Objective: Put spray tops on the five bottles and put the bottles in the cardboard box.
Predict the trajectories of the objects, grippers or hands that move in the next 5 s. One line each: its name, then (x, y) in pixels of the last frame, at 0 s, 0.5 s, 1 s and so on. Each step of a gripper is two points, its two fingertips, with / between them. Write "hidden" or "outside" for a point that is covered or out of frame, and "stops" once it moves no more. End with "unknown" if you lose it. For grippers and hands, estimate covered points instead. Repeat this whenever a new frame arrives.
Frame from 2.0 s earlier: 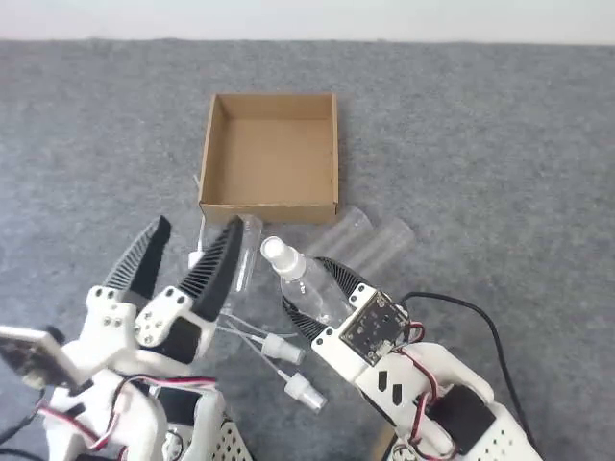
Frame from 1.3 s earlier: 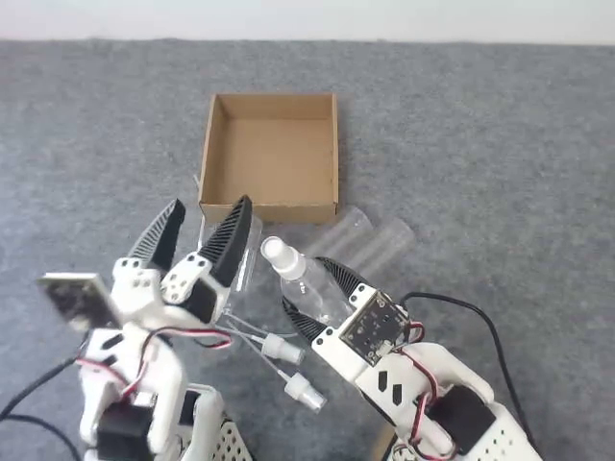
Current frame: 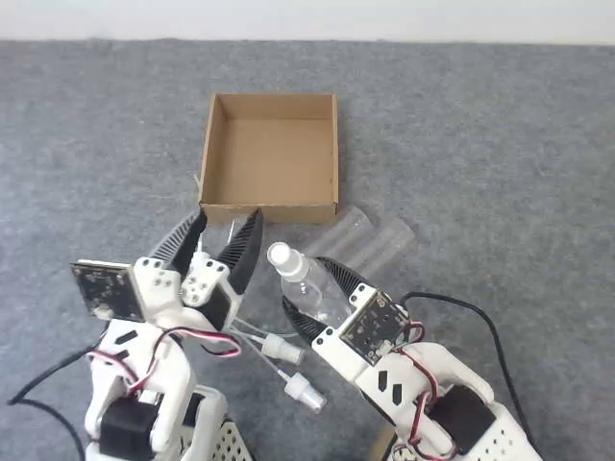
clear bottle with spray top: (310, 286) (317, 291) (313, 289) (319, 280) (325, 271) (328, 255) (306, 218) (284, 182) (284, 152) (302, 151) (329, 154)
cardboard box: (271, 158) (271, 158) (271, 158) (271, 158) (271, 158) (271, 158) (271, 158) (271, 158) (271, 158) (274, 160) (291, 166)
clear plastic bottle: (236, 262) (236, 262) (236, 262) (236, 262) (236, 262) (236, 262) (236, 262) (236, 262) (236, 262) (238, 265) (251, 282)
left gripper: (203, 207)/(259, 207) (257, 228)/(309, 249) (200, 214)/(256, 216) (152, 224)/(193, 214) (124, 228)/(147, 216) (123, 225)/(129, 224) (114, 227)/(120, 226) (105, 230)/(111, 229) stops
right gripper: (283, 297)/(315, 257) (283, 299)/(313, 259) (282, 298)/(311, 259) (289, 287)/(320, 251) (294, 276)/(329, 240) (291, 259)/(331, 221) (272, 222)/(312, 188) (254, 185)/(294, 155) (260, 161)/(298, 137) (280, 168)/(317, 146) (308, 174)/(347, 153)

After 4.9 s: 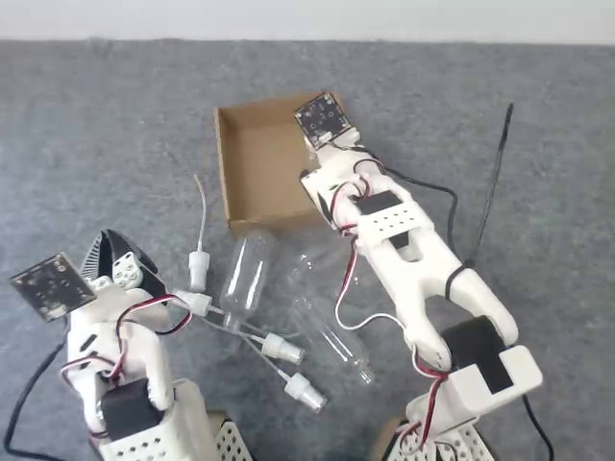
clear bottle with spray top: (324, 154) (349, 154) (362, 151) (324, 136) (293, 124) (283, 120) (283, 119) (285, 120) (287, 120) (283, 124) (278, 128)
cardboard box: (286, 164) (312, 172) (333, 178) (333, 178) (332, 178) (332, 177) (332, 176) (332, 176) (332, 177) (329, 178) (325, 179)
clear plastic bottle: (246, 279) (266, 293) stops
clear plastic bottle: (335, 245) (347, 256) (354, 265) stops
clear plastic bottle: (380, 257) (386, 272) (390, 286) (391, 286) (392, 286) (392, 286) (392, 286) (393, 287) (394, 287) stops
right gripper: (303, 174)/(341, 153) (330, 175)/(368, 155) (341, 170)/(381, 153) (303, 151)/(343, 134) (270, 137)/(309, 119) (258, 131)/(298, 115) (260, 132)/(299, 117) (265, 139)/(303, 123) (270, 146)/(307, 130) (266, 153)/(303, 136) (262, 160)/(299, 142)

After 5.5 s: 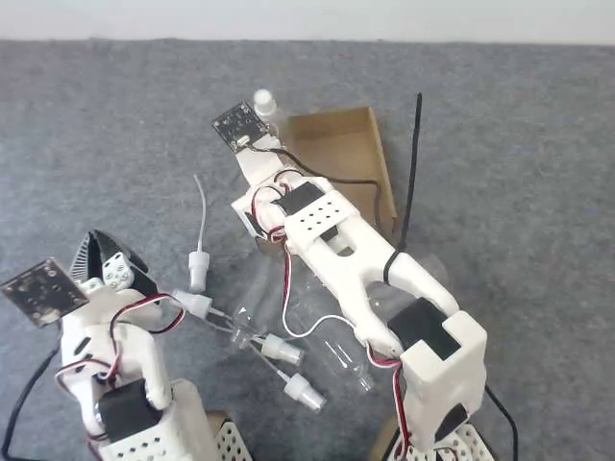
clear bottle with spray top: (273, 132) (278, 128) (284, 124) stops
clear plastic bottle: (401, 290) (402, 292) (403, 295) (405, 301) (413, 320) stops
right gripper: (258, 167)/(295, 148) (262, 164)/(300, 145) (267, 162)/(305, 143) (262, 170)/(308, 145) (263, 178)/(311, 151) (280, 205)/(326, 178) (306, 255)/(348, 225) (338, 285)/(366, 249) (371, 315)/(384, 273) (393, 341)/(394, 296) (395, 348)/(392, 304)

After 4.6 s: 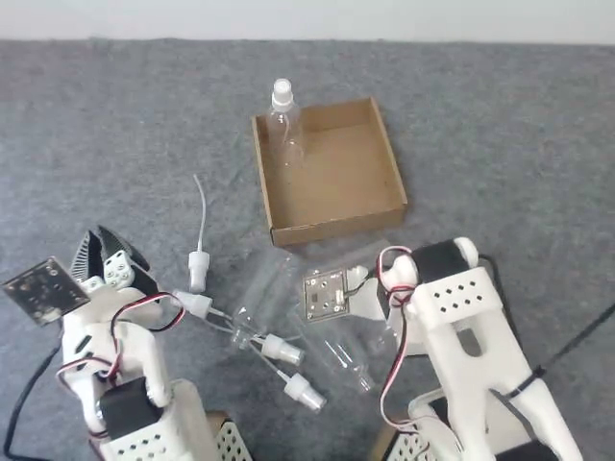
clear plastic bottle: (415, 324) (415, 324) (413, 324) (411, 324) (409, 325) (406, 322) (400, 314) (395, 297) (388, 280) (393, 275) (398, 268)
right gripper: (394, 345)/(393, 300) (396, 349)/(392, 305) (398, 351)/(391, 307) (395, 349)/(396, 306) (391, 345)/(402, 307) (390, 342)/(402, 305) (383, 330)/(405, 298) (371, 299)/(406, 280) (354, 272)/(399, 258) (356, 262)/(407, 249) (363, 257)/(414, 244)

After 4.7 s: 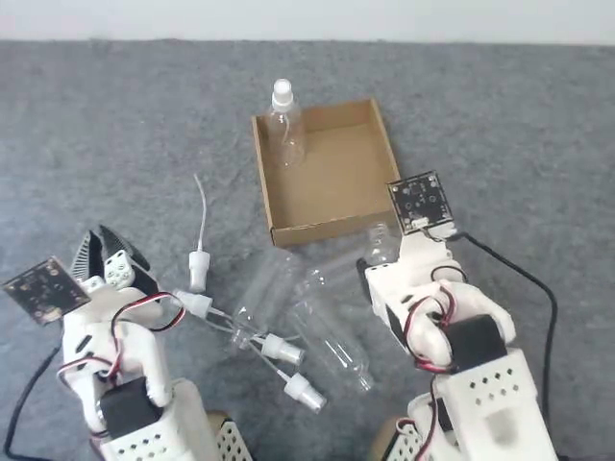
clear plastic bottle: (396, 271) (399, 267) (403, 262) (409, 257) (409, 256) (410, 256) (414, 253) (424, 248) (436, 246) (455, 243) (455, 242)
left gripper: (90, 230)/(100, 225) (104, 228)/(114, 224) (113, 224)/(124, 221) (112, 216)/(125, 212) (149, 216)/(162, 215) (166, 211)/(180, 212) (199, 245)/(217, 249) (223, 297)/(241, 308) (252, 321)/(263, 337) (271, 331)/(277, 351) (274, 335)/(276, 357)
right gripper: (360, 259)/(411, 246) (365, 255)/(416, 243) (371, 250)/(421, 240) (377, 242)/(427, 237) (377, 240)/(428, 236) (377, 240)/(428, 236) (383, 238)/(434, 234) (395, 229)/(447, 229) (409, 225)/(461, 228) (429, 217)/(481, 226) (429, 217)/(480, 225)

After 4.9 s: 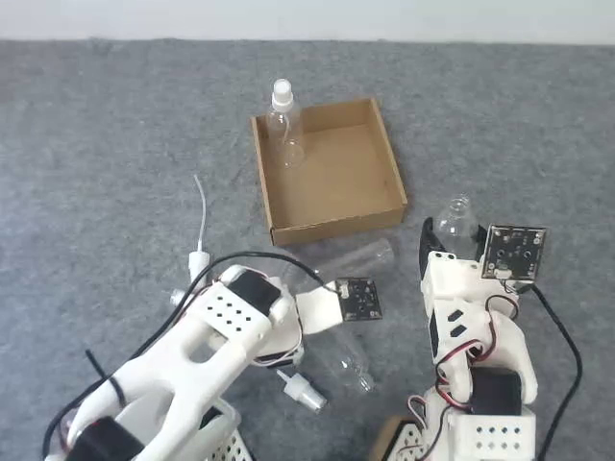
clear plastic bottle: (455, 242) (455, 242) (454, 242) (454, 242) (454, 242) (451, 242) (449, 243) (447, 243) (441, 245) (440, 245) (435, 246)
left gripper: (274, 335)/(276, 357) (274, 336)/(276, 357) (274, 337)/(276, 356) (273, 337)/(276, 353) (272, 336)/(276, 351) (274, 323)/(278, 337) (275, 311)/(280, 324) (277, 298)/(283, 311) (282, 273)/(291, 285) (278, 246)/(291, 257) (269, 212)/(288, 222)
right gripper: (429, 217)/(480, 225) (429, 217)/(480, 225) (429, 217)/(480, 225) (428, 217)/(480, 225) (428, 216)/(480, 225) (425, 217)/(477, 224) (423, 217)/(475, 224) (421, 218)/(473, 224) (413, 221)/(464, 225) (412, 221)/(463, 226) (407, 223)/(458, 227)

